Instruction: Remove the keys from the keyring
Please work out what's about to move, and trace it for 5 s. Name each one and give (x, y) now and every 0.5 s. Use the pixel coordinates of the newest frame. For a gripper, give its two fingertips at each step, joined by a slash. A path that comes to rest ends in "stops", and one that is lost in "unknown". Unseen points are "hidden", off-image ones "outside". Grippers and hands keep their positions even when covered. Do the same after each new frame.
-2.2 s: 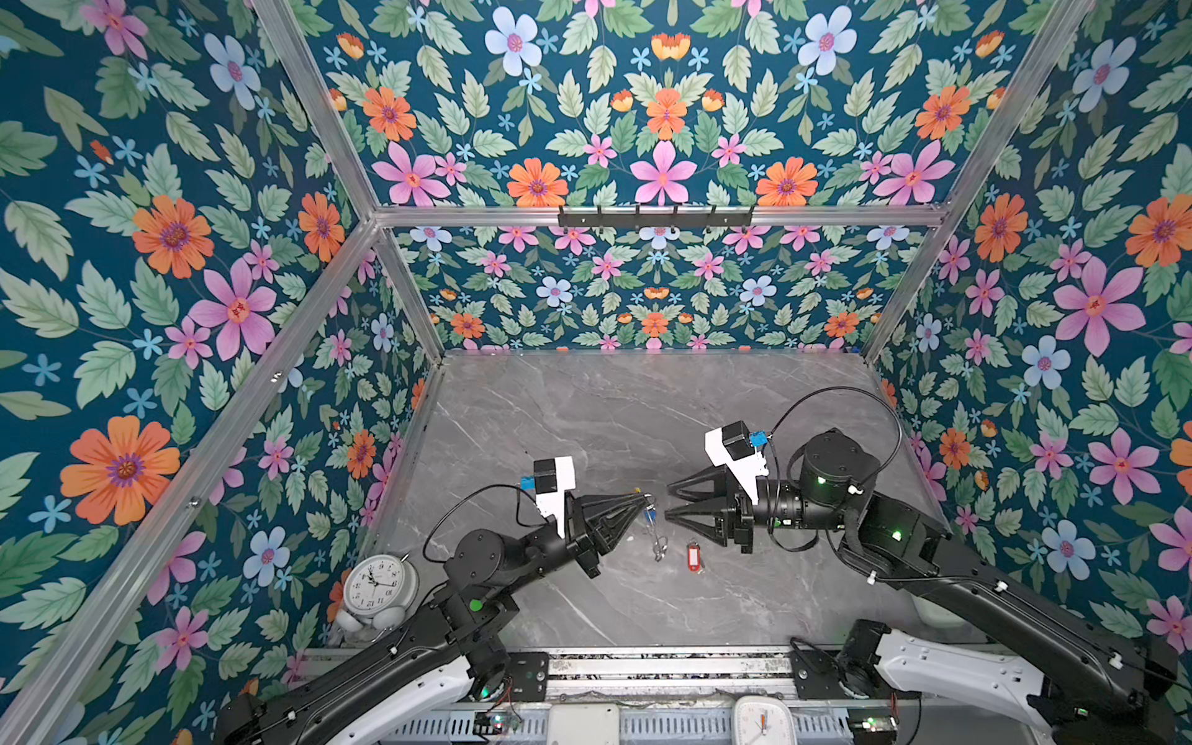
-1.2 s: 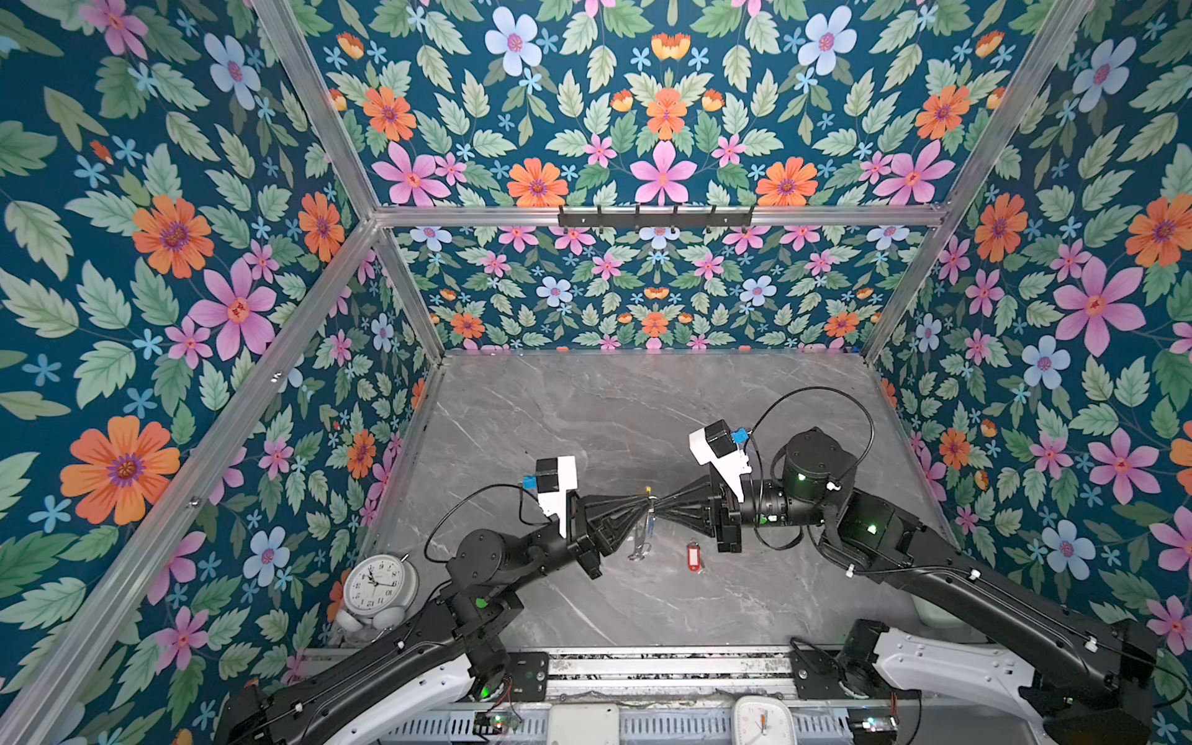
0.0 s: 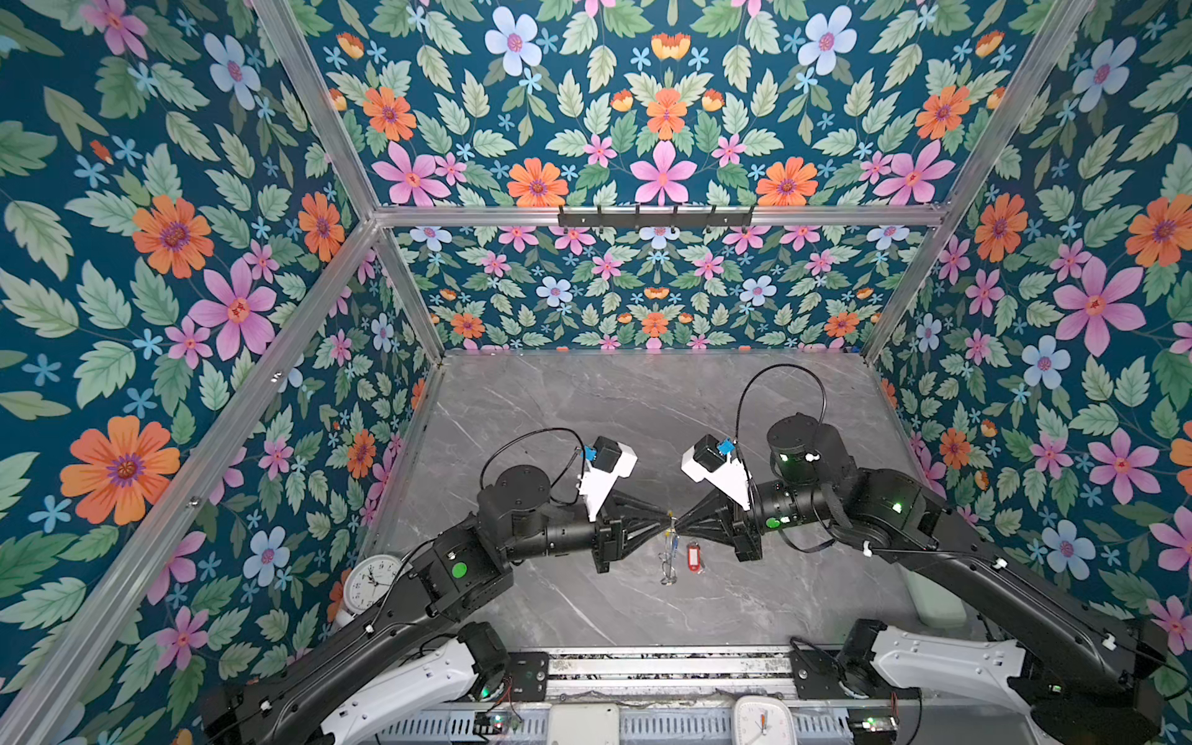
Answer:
large metal keyring with yellow sleeve: (670, 548) (668, 542) (665, 544) (664, 544) (656, 541) (657, 534) (641, 536) (637, 539) (610, 520) (599, 534) (601, 527)
key with blue tag: (672, 544) (671, 539) (668, 538) (665, 535) (663, 529) (649, 529) (638, 527) (636, 523) (671, 522) (673, 536) (652, 564)
robot's left gripper: (668, 516)/(672, 523) (671, 521)/(673, 523) (670, 523)/(670, 523) (665, 520)/(665, 520) (666, 514)/(666, 514) (657, 511)/(657, 512) (644, 498)/(644, 498) (638, 495)/(638, 495) (601, 501)/(601, 501) (584, 509)/(584, 509) (588, 511)/(588, 511)
robot's right gripper: (677, 529)/(677, 528) (675, 526)/(675, 525) (672, 526)/(673, 520) (671, 531)/(674, 512) (660, 536)/(664, 518) (655, 527)/(655, 525) (634, 524)/(634, 522) (638, 524)/(638, 523) (692, 504)/(693, 503) (671, 545)/(672, 544) (650, 564)/(653, 563)

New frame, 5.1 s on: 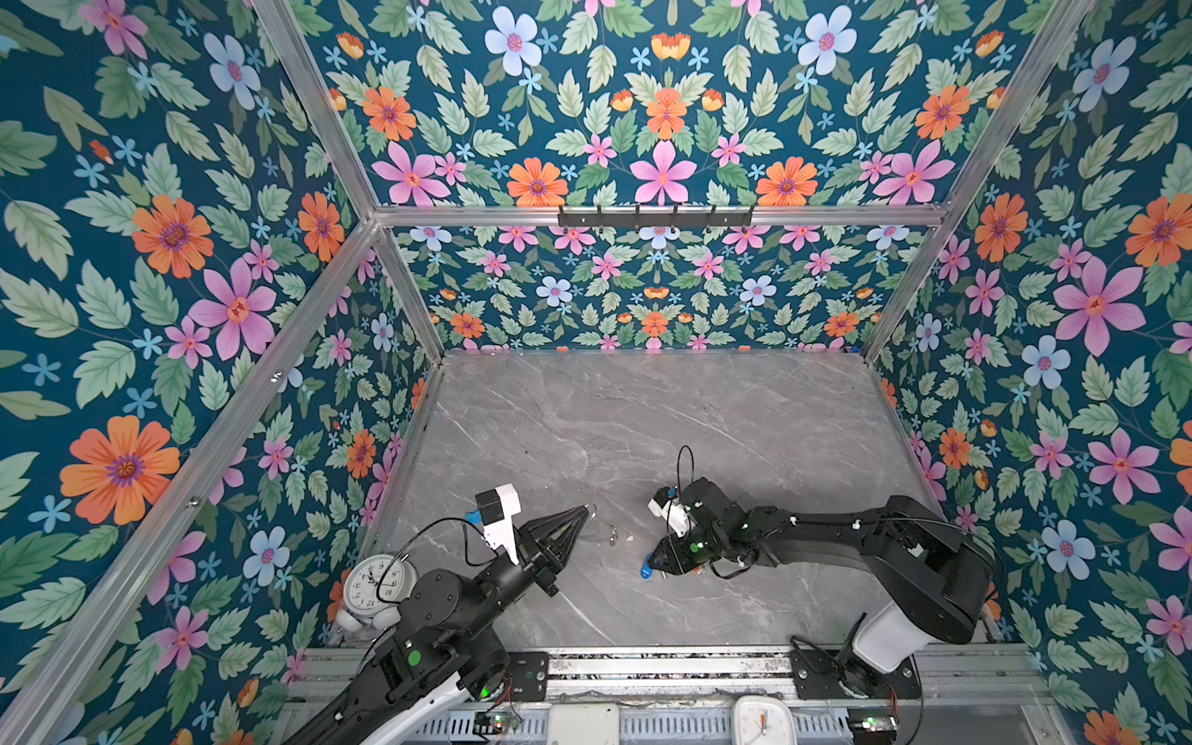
large metal keyring with yellow sleeve: (602, 525) (607, 539) (611, 539) (616, 539) (612, 544) (603, 569) stops
robot's left gripper: (589, 511)/(589, 511) (596, 512)/(596, 512) (608, 512)/(608, 512) (614, 510)/(614, 510) (585, 491)/(611, 509) (552, 478)/(584, 497) (553, 476)/(589, 492) (495, 460)/(548, 448) (448, 479)/(493, 461) (458, 463)/(504, 453) (459, 457)/(505, 447)
robot's right gripper: (650, 564)/(657, 561) (653, 534)/(673, 521) (637, 567)/(653, 534) (619, 532)/(632, 512) (616, 533)/(617, 531) (594, 558)/(602, 551) (612, 519)/(642, 495) (706, 490)/(747, 475) (746, 475)/(796, 471) (812, 459)/(865, 472) (804, 467)/(850, 475)

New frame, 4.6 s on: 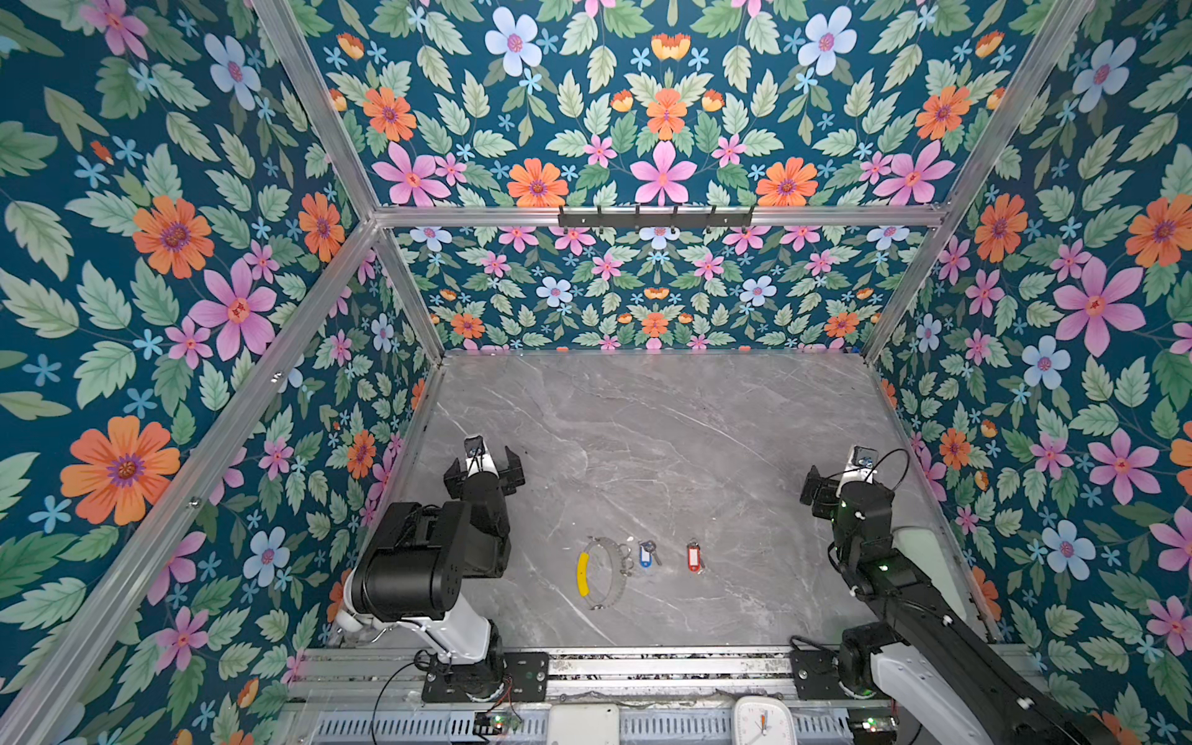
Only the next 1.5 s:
robot's right gripper: (814, 470)/(865, 480) (798, 463)/(843, 469) (798, 454)/(843, 460) (797, 454)/(842, 459)

